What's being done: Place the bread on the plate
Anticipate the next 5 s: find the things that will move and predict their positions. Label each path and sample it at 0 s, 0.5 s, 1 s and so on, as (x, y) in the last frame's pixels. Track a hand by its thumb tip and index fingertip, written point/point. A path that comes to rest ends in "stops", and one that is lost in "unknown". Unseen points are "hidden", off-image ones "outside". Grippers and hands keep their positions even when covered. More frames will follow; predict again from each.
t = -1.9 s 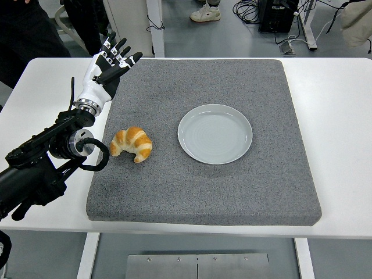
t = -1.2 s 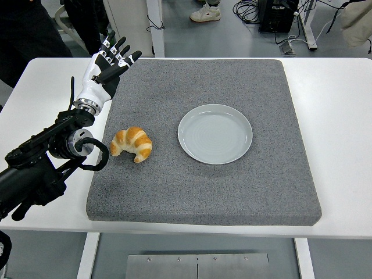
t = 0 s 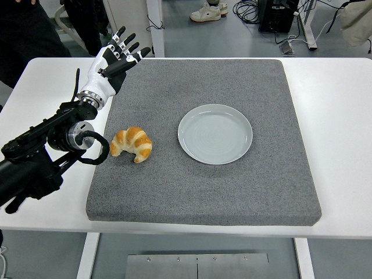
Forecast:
golden croissant: (132, 144) (132, 144) (132, 144) (132, 144) (132, 144) (132, 144) (132, 144) (133, 144) (133, 142) (124, 101) (114, 40)
black and white robot hand: (149, 49)/(124, 27) (154, 62)/(139, 16) (137, 108)/(145, 56) (123, 138)/(145, 87) (114, 148)/(137, 100) (132, 155)/(147, 108) (135, 156)/(152, 110) (136, 155)/(153, 122) (136, 153)/(149, 132) (128, 112)/(141, 93) (120, 53)/(132, 31)

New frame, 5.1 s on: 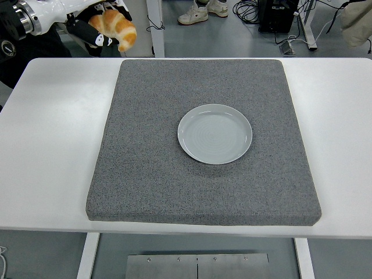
golden croissant: (113, 29) (166, 34) (218, 63) (218, 102) (213, 124) (212, 131) (211, 134) (211, 135) (213, 135) (216, 132) (216, 132)
black and white robot hand: (118, 42)/(131, 20) (171, 47)/(185, 26) (221, 74)/(236, 55) (220, 112)/(235, 95) (215, 134)/(230, 119) (214, 141)/(229, 126) (213, 145)/(228, 129) (214, 146)/(229, 128) (215, 145)/(235, 118) (220, 135)/(238, 102) (227, 118)/(241, 71)

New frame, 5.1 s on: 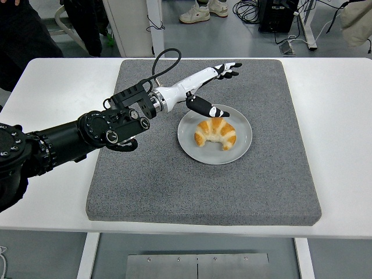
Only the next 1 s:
black and white robot hand: (229, 115)/(241, 65) (204, 43)/(184, 3) (168, 40)/(143, 12)

